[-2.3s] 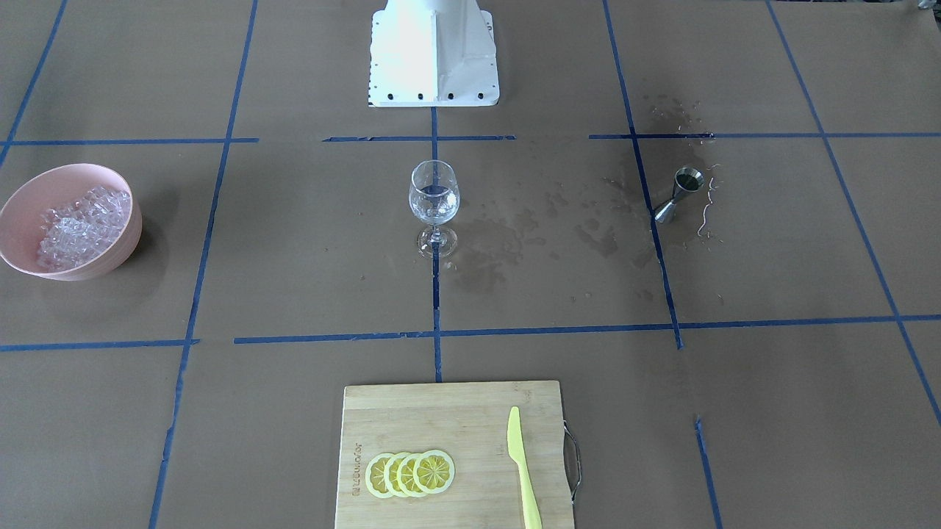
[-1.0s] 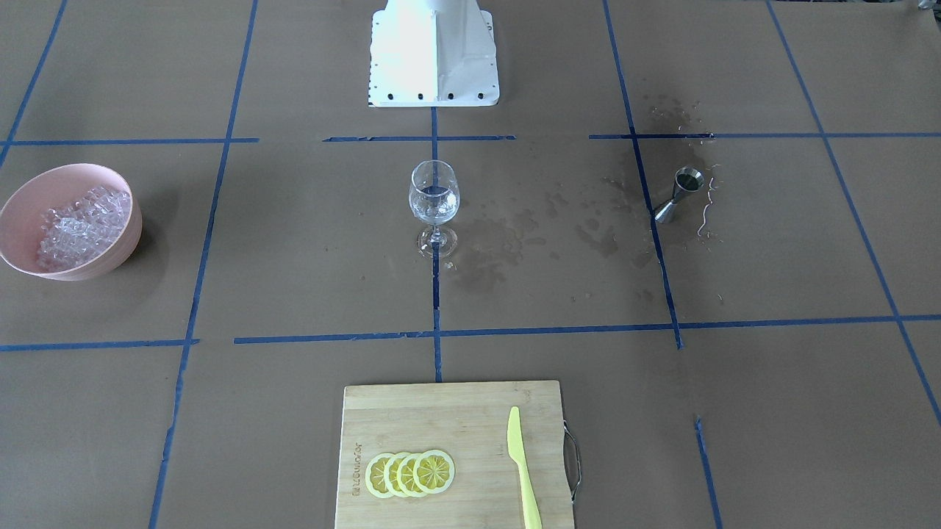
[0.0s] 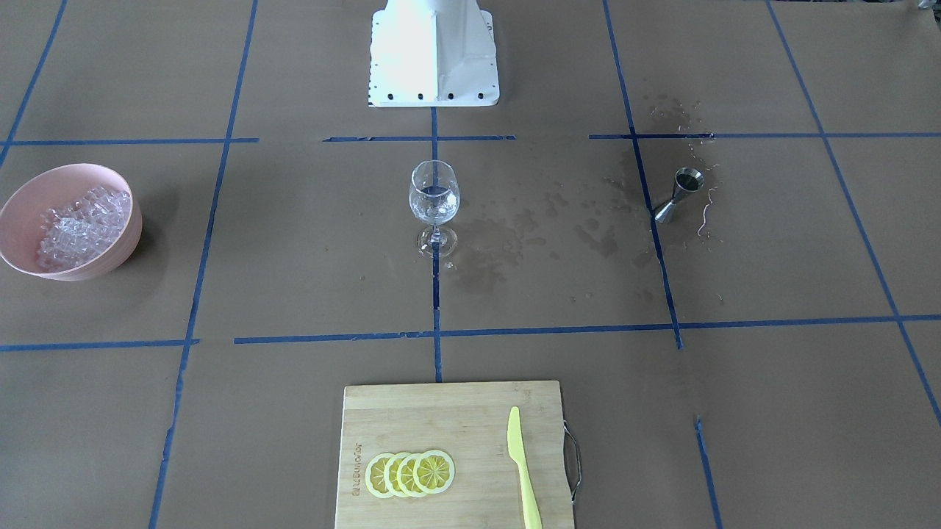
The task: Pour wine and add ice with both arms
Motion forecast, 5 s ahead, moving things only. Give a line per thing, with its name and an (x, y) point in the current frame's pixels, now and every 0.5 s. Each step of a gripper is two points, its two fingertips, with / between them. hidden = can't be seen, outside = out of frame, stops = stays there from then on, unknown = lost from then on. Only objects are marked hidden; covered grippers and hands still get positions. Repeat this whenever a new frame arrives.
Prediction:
robot's left gripper: outside (912, 221)/(842, 194) (834, 195)/(773, 170) (763, 188)/(709, 171) (730, 179)/(679, 166) (708, 188)/(659, 177) (708, 195)/(659, 185) (704, 203)/(657, 194) (704, 208)/(663, 202) (694, 211)/(669, 207) (692, 211)/(667, 206)

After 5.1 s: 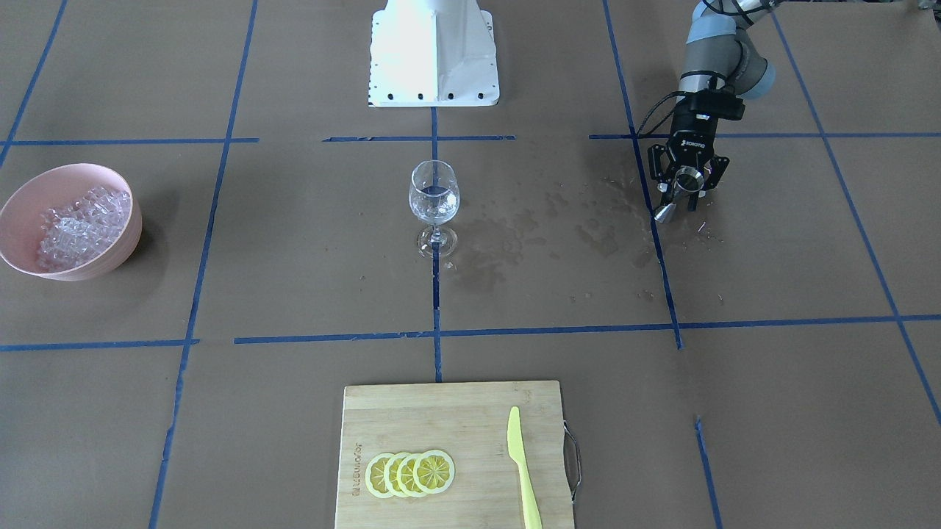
steel jigger: (678, 195) (679, 195) (681, 194) (683, 191) (681, 181) (664, 166) (624, 162) (583, 157) (547, 154) (518, 154) (490, 153)
robot's left gripper: (691, 210)/(666, 206) (688, 210)/(663, 205) (682, 209)/(666, 206) (681, 207)/(670, 205) (683, 198)/(672, 196) (661, 177)/(650, 173) (617, 159)/(607, 152) (592, 169)/(584, 160) (529, 183)/(521, 173) (493, 184)/(486, 175) (483, 181)/(477, 172)

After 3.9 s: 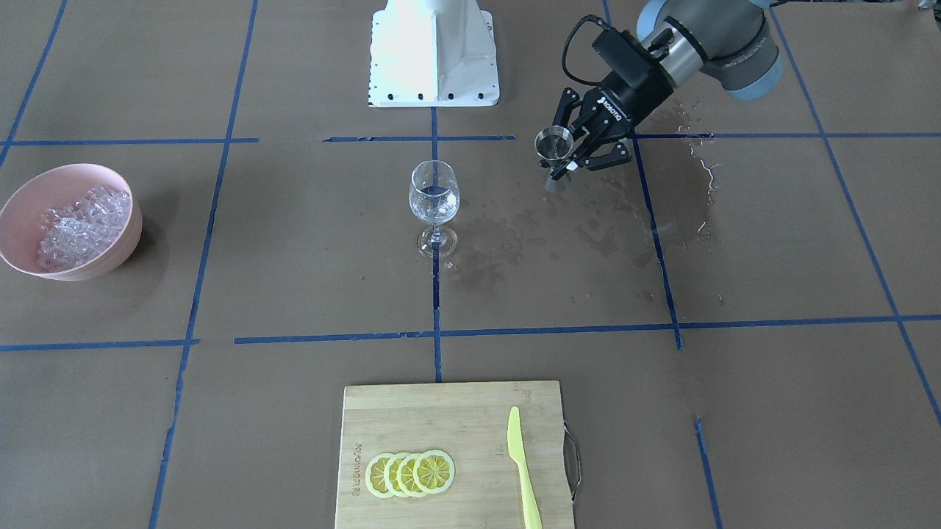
steel jigger: (554, 154) (526, 154) (498, 153) (475, 152) (470, 150) (466, 148) (466, 145) stops
robot's left gripper: (549, 180)/(541, 170) (498, 186)/(491, 176) (484, 182)/(477, 172) (479, 173)/(472, 164) (472, 165)/(465, 156) (476, 164)/(469, 156) (482, 165)/(474, 157) (487, 162)/(479, 155) (484, 152)/(476, 144) stops

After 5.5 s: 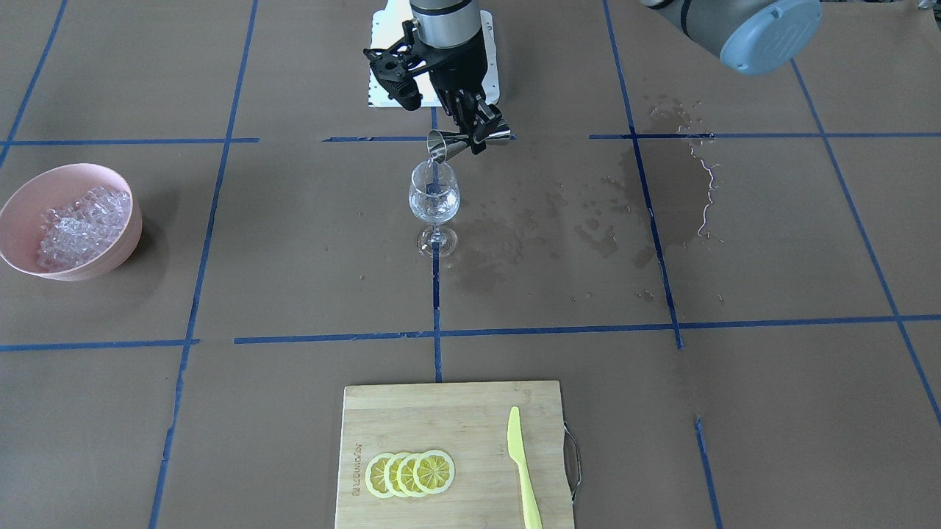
steel jigger: (466, 140) (462, 133) (465, 132) (468, 131) (478, 131) (496, 131) (513, 131) (564, 148) (617, 165) (670, 178) (723, 190)
robot's left gripper: (481, 153)/(474, 146) (480, 145)/(472, 138) (479, 144)/(471, 138) (485, 143)/(478, 137) (488, 141)/(480, 135) (492, 141)/(485, 135) (529, 142)/(520, 137) (587, 167)/(577, 161) (628, 182)/(615, 177) (698, 187)/(683, 183) (737, 210)/(723, 207)

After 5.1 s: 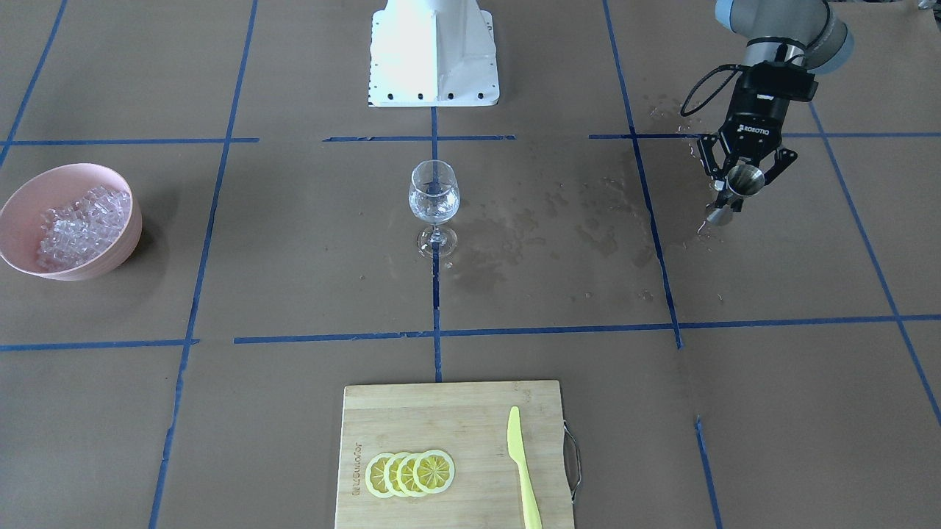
steel jigger: (734, 193) (720, 198) (706, 203) (692, 208) (687, 209) stops
robot's left gripper: (735, 212)/(721, 209) (712, 217)/(700, 215) (696, 219)/(684, 218) (691, 224)/(679, 222) (685, 223)/(674, 222) (685, 222)/(673, 221) (690, 222)/(670, 220) (698, 220)/(667, 217) (723, 209)/(673, 203) (731, 197)/(679, 189) (751, 195)/(692, 182)

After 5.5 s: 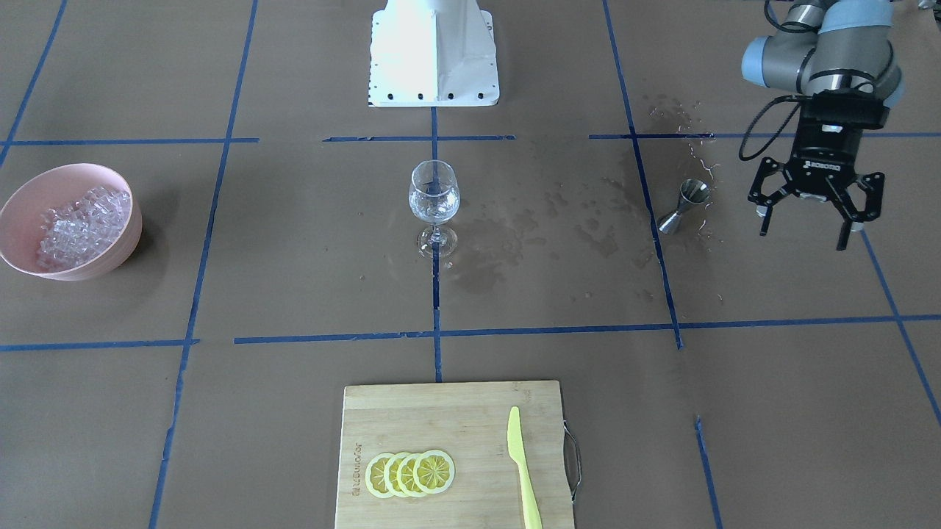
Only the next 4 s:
robot's left gripper: (837, 247)/(765, 235) outside/(900, 248) outside outside outside outside outside stops
robot's right gripper: outside outside outside outside outside outside outside (57, 193)/outside (70, 211)/(23, 217)

